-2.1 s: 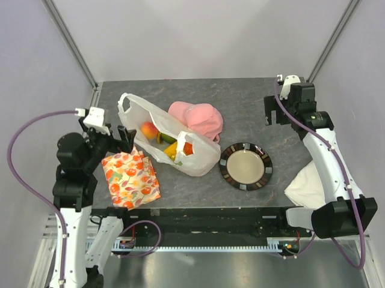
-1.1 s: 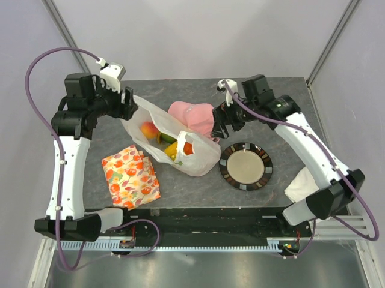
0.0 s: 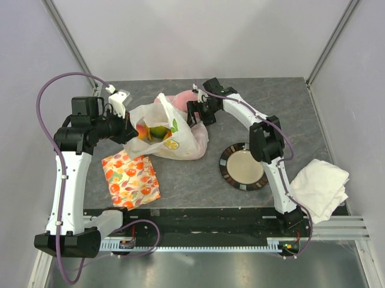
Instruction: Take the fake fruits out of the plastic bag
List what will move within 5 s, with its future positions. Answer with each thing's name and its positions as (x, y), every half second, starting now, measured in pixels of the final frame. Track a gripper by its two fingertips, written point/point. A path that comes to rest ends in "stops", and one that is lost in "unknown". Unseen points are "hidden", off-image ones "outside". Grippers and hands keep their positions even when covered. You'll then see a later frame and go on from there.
white plastic bag: (168, 130) (169, 131) (169, 132) (170, 133) (169, 131) (172, 123) (177, 128) (181, 137) (184, 136) (184, 132) (184, 131)
pink baseball cap: (183, 110) (183, 109) (188, 99) stops
single yellow banana: (168, 138) (168, 139) (168, 139) (168, 140) (168, 140) (170, 115) (183, 125) hidden hidden (197, 127) hidden
small orange pumpkin: (171, 135) (173, 136) (173, 136) hidden (173, 136) hidden (206, 130) hidden hidden (189, 127) hidden
green mango: (159, 132) (160, 133) (160, 133) (160, 133) (159, 131) hidden hidden hidden hidden (171, 134) hidden
small oblong yellow fruit: hidden hidden hidden hidden hidden hidden (188, 136) (189, 137) (184, 139) (179, 136) (180, 134)
robot's left gripper: (138, 133)/(138, 133) (141, 134)/(141, 134) (139, 139)/(139, 139) (140, 141)/(140, 141) (140, 134)/(140, 134) (142, 87)/(142, 87) (150, 145)/(150, 145) (152, 147)/(152, 147) (153, 138)/(153, 138) (151, 146)/(151, 146) (152, 139)/(152, 139)
robot's right gripper: (188, 128)/(201, 127) (197, 108)/(201, 108) (199, 93)/(206, 92) (168, 89)/(176, 78) (165, 117)/(171, 112) (187, 74)/(187, 74) (216, 141)/(224, 134) (196, 114)/(202, 104) (189, 147)/(190, 144) (210, 122)/(215, 118) (194, 114)/(203, 104)

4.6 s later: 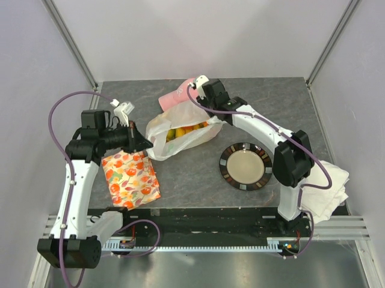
white plastic bag: (183, 130) (185, 131) (187, 132) (188, 135) (187, 137) (187, 138) (185, 138) (184, 138) (187, 134) stops
single yellow banana: (197, 127) hidden hidden hidden hidden hidden hidden (190, 134) (188, 129) (211, 103) (237, 131)
robot's left gripper: (152, 144)/(152, 144) (152, 138)/(152, 138) (151, 134)/(151, 134) (152, 138)/(152, 138) (152, 137)/(152, 137) (153, 136)/(153, 136) (153, 136)/(153, 136) (152, 136)/(152, 136) (152, 130)/(152, 130) (153, 120)/(153, 120) (152, 120)/(152, 120)
robot's right gripper: (210, 108)/(215, 104) (186, 120)/(191, 111) (197, 151)/(200, 146) (197, 147)/(203, 138) (193, 138)/(200, 130) (191, 151)/(195, 145) (195, 143)/(204, 134) (194, 139)/(194, 138) (194, 138)/(194, 138) (208, 130)/(208, 129) (245, 141)/(246, 141)

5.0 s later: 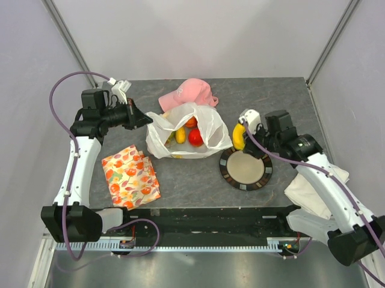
white plastic bag: (188, 132) (187, 131) (185, 131) (185, 132) (184, 133) (181, 138) (178, 144) (178, 145) (179, 145) (177, 145) (176, 144)
single yellow banana: (239, 137) (229, 153) (235, 159) (240, 162) stops
yellow banana bunch: hidden hidden hidden hidden (162, 127) (162, 135) (163, 141) (166, 143) (168, 144) (167, 142) (168, 139)
green mango: (171, 136) (171, 134) (171, 134) (171, 134) (169, 132) (169, 137) (169, 142) stops
small oblong yellow fruit: (180, 135) (180, 134) (180, 134) (180, 134) (180, 133) (180, 139) (180, 145) stops
round red fruit: (196, 137) (196, 137) (196, 137) (196, 137) (197, 136) (195, 141) hidden (194, 148) (194, 148) (192, 148) hidden
robot's left gripper: (152, 120)/(152, 120) (150, 121)/(150, 121) (149, 122)/(149, 122) (149, 121)/(149, 121) (147, 122)/(147, 122) (142, 128)/(142, 128) (142, 139)/(142, 139) (136, 128)/(136, 128) stops
robot's right gripper: (244, 150)/(244, 149) (235, 166)/(235, 165) (229, 171)/(234, 166) (226, 151)/(233, 142) (192, 136)/(195, 131) (191, 132)/(194, 128) (190, 150)/(193, 146) (176, 136)/(179, 132) (176, 128)/(177, 127) (172, 154)/(172, 154) (176, 119)/(176, 119)

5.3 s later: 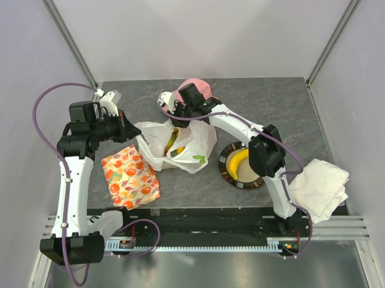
yellow banana bunch: (171, 138) (170, 140) (170, 139) (173, 135) (175, 132) (175, 131) (178, 127) (176, 133) (185, 105) (238, 98) (254, 169)
small orange pumpkin: hidden hidden hidden hidden hidden hidden (192, 129) hidden (195, 136) (197, 141) (192, 139)
round red fruit: hidden (192, 149) (192, 148) (191, 147) (190, 145) (190, 145) hidden hidden (204, 142) stops
robot's left gripper: (140, 131)/(140, 131) (135, 126)/(135, 126) (133, 121)/(133, 121) (139, 120)/(139, 120) (142, 121)/(142, 121) (142, 121)/(142, 121) (143, 116)/(143, 116) (144, 103)/(144, 103) (147, 106)/(147, 106) (146, 108)/(146, 108) (146, 112)/(146, 112)
robot's right gripper: (173, 125)/(174, 124) (172, 133)/(172, 130) (169, 139)/(169, 137) (179, 131)/(179, 122) (178, 130)/(178, 120) (179, 126)/(179, 122) (183, 124)/(183, 120) (187, 135)/(187, 131) (204, 97)/(206, 93) (262, 94)/(265, 91) (270, 158)/(270, 154)

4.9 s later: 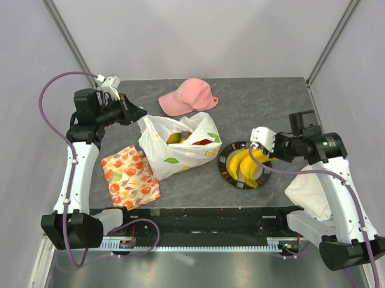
single yellow banana: (241, 161) (239, 161) (239, 160) (239, 160) (239, 160) (239, 160) (241, 160) (244, 161) (248, 163) stops
yellow banana bunch: (255, 167) (247, 179) (244, 180) (243, 181) (243, 180) (242, 172) (238, 150) (238, 144) (238, 151) (238, 154) (238, 154)
robot's right gripper: (271, 154)/(271, 150) (260, 164)/(260, 160) (261, 176)/(262, 164) (253, 169)/(255, 156) (243, 177)/(243, 167) (244, 162)/(244, 161) (239, 137)/(239, 137) (239, 133)/(239, 132) (239, 141)/(240, 141) (239, 147)/(239, 144) (239, 145)/(239, 130)

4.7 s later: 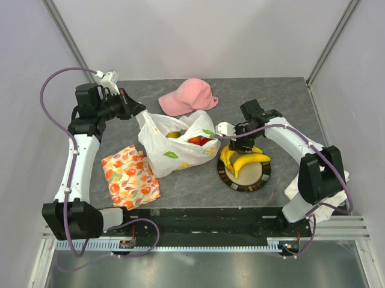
white plastic bag: (177, 143) (179, 146) (180, 152) (179, 158) (177, 156) (177, 152) (179, 151) (179, 148) (179, 145) stops
small orange pumpkin: (195, 140) (193, 137) hidden hidden (192, 142) (193, 140) (191, 136) (204, 133) (223, 133) hidden (247, 177)
green mango: (174, 137) (176, 139) hidden hidden hidden (180, 142) (178, 143) (176, 141) stops
small oblong yellow fruit: hidden (183, 145) (182, 151) (182, 155) (182, 152) (184, 147) (184, 146) stops
round red fruit: (206, 142) (204, 148) (199, 155) (194, 158) (193, 155) hidden hidden (207, 144) hidden hidden hidden
robot's left gripper: (145, 107)/(145, 107) (146, 112)/(146, 112) (152, 133)/(152, 133) (146, 144)/(146, 144) (138, 137)/(138, 137) (142, 130)/(142, 130) (143, 128)/(143, 128) (145, 121)/(145, 121) (144, 116)/(144, 116) stops
robot's right gripper: (238, 153)/(237, 140) (239, 122)/(243, 105) (182, 144)/(182, 134) (184, 144)/(190, 134) (180, 139)/(189, 128) (191, 137)/(199, 126) (188, 136)/(192, 130) (190, 127)/(193, 120) (252, 141)/(253, 138) (260, 162)/(261, 160) (246, 170)/(253, 158)

